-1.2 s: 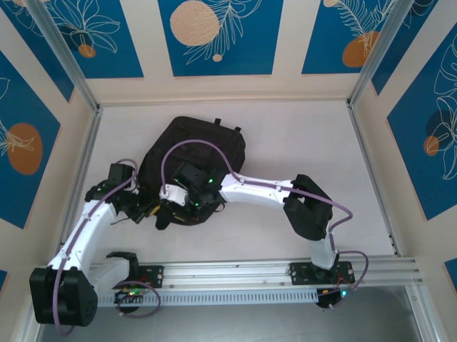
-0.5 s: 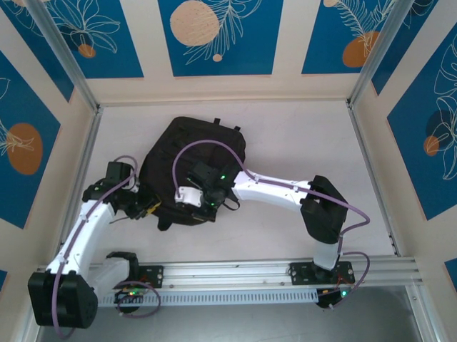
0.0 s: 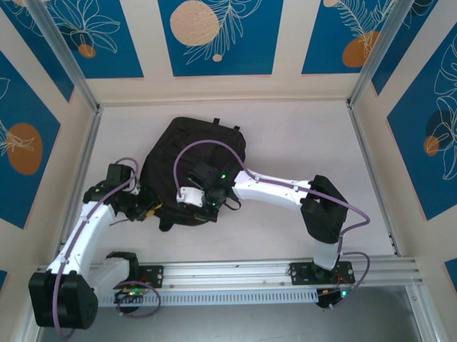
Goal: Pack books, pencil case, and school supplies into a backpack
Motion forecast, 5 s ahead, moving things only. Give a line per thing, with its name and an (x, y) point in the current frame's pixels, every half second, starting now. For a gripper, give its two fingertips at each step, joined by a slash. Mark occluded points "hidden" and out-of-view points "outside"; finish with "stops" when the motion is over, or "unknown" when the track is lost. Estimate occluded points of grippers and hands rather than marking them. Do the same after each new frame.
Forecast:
black backpack: (193, 171) (192, 169) (190, 164) (193, 161) (204, 162) (209, 164) (208, 169) stops
left gripper: (161, 202)/(163, 204) (157, 201)/(159, 203) (152, 197)/(155, 200) (162, 195)/(164, 197) (189, 195)/(191, 197) (202, 200)/(204, 202) (162, 177)/(180, 182) (137, 162)/(164, 166) (134, 166)/(161, 167) (138, 164)/(163, 166) (139, 165)/(164, 166)
right gripper: (194, 217)/(195, 214) (201, 213)/(202, 211) (214, 197)/(215, 195) (227, 180)/(228, 178) (243, 173)/(245, 171) (253, 170)/(255, 168) (258, 154)/(278, 142) (269, 153)/(292, 145) (283, 170)/(306, 164) (285, 162)/(308, 155) (285, 159)/(308, 152)

